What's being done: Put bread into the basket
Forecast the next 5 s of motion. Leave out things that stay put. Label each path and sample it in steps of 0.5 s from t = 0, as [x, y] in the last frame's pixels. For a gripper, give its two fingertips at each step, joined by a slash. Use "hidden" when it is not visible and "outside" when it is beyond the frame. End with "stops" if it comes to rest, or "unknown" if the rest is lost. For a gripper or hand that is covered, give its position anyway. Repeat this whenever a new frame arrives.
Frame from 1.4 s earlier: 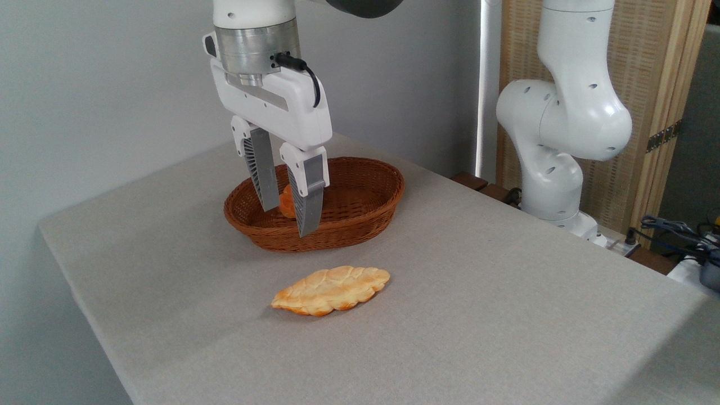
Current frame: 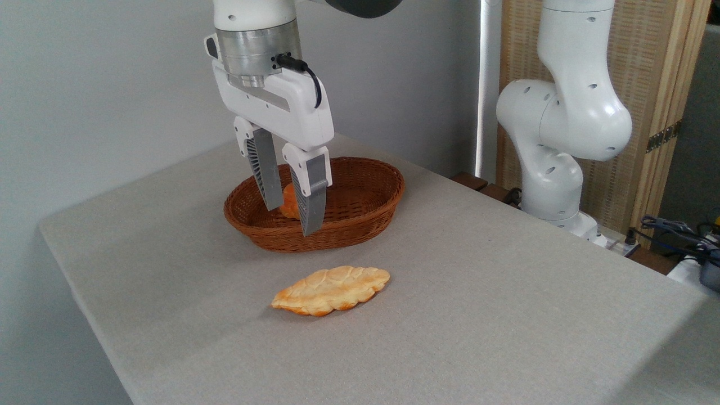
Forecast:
leaf-shaped golden bread: [331, 290] [331, 290] [331, 290] [331, 290] [331, 290] [331, 290] [331, 290] [331, 290] [322, 267] [300, 213] [303, 199]
robot gripper: [273, 209]/[309, 234] [279, 207]/[315, 233] [289, 216]/[321, 241] [306, 240]/[329, 265] [323, 264]/[337, 290] [328, 278]/[339, 304] [327, 284]/[339, 309] [328, 285]/[337, 303] [321, 263]/[328, 277] [302, 209]/[308, 221] [299, 191]/[305, 206]

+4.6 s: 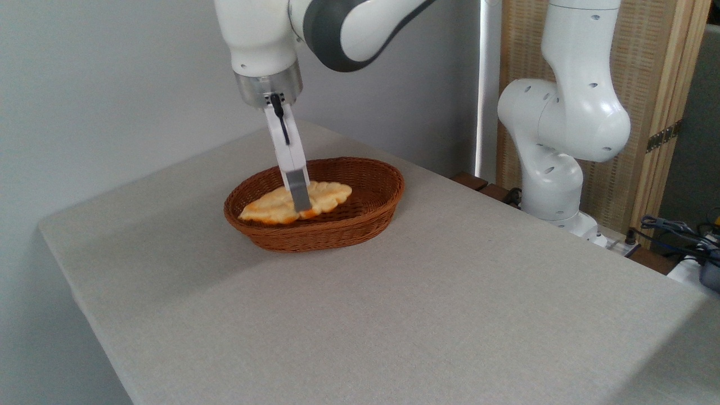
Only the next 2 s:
leaf-shaped golden bread: [296, 202] [305, 198] [315, 194] [320, 203] [318, 222]
robot gripper: [298, 198]/[304, 210] [299, 189]/[305, 205] [300, 181]/[306, 199] [291, 176]/[304, 197] [277, 177]/[298, 199]

